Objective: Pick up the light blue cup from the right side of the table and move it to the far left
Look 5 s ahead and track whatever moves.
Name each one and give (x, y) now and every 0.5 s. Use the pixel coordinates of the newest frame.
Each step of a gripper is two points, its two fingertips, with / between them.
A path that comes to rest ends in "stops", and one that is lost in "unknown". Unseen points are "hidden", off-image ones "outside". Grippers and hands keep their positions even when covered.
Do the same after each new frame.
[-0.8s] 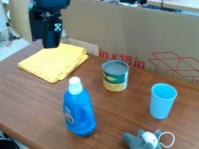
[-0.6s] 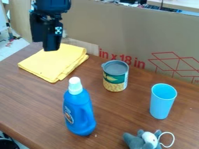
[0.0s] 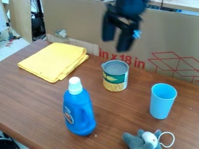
light blue cup: (163, 101) (163, 101) (163, 101) (163, 101) (162, 102) (131, 85) (100, 68) (69, 51) (32, 63) (0, 79) hidden
black robot gripper: (108, 40)/(123, 51) (138, 59)/(154, 72) (146, 71)/(161, 84) (147, 80)/(162, 93) (147, 91)/(159, 101) (118, 74)/(127, 83) (89, 57)/(96, 64) (60, 40)/(64, 45) outside outside outside

